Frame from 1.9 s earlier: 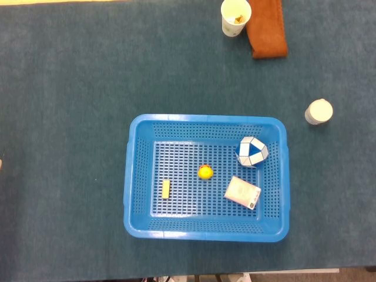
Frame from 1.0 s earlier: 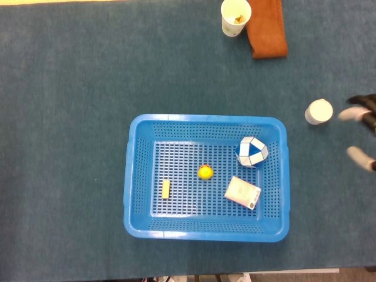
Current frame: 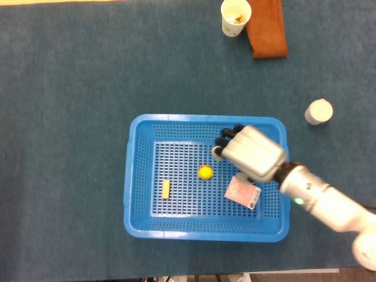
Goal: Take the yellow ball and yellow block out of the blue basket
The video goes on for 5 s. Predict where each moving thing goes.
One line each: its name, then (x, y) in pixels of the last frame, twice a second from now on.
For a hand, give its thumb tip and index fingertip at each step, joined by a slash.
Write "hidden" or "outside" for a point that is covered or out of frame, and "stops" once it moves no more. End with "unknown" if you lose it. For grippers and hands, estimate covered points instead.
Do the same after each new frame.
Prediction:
yellow ball-shaped rubber duck: (205, 172) (205, 172) (205, 172) hidden hidden (210, 162) (263, 115) (314, 106) (330, 105) hidden (327, 107)
right robot hand: (237, 175)/(218, 158) (222, 182)/(199, 164) (212, 179)/(190, 164) (208, 178)/(187, 165) (203, 179)/(188, 168) (214, 167)/(198, 155) (268, 125)/(255, 108) (316, 116)/(307, 99) (332, 116)/(319, 86) (302, 129)/(284, 98) (249, 159)/(232, 142)

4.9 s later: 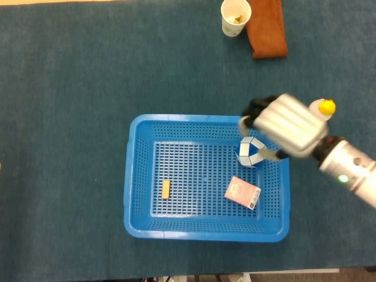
yellow rectangular block: (166, 189) (166, 189) (166, 189) (166, 189) hidden (166, 189) hidden hidden (178, 177) (255, 115) (275, 99)
right robot hand: (260, 152)/(245, 133) (219, 178)/(194, 165) (194, 192)/(169, 182) (182, 194)/(158, 186) (175, 195)/(152, 187) (172, 195)/(152, 187) (170, 194)/(155, 187) (172, 191)/(158, 183) (182, 181)/(166, 171) (261, 122)/(250, 107) (283, 106)/(272, 88)

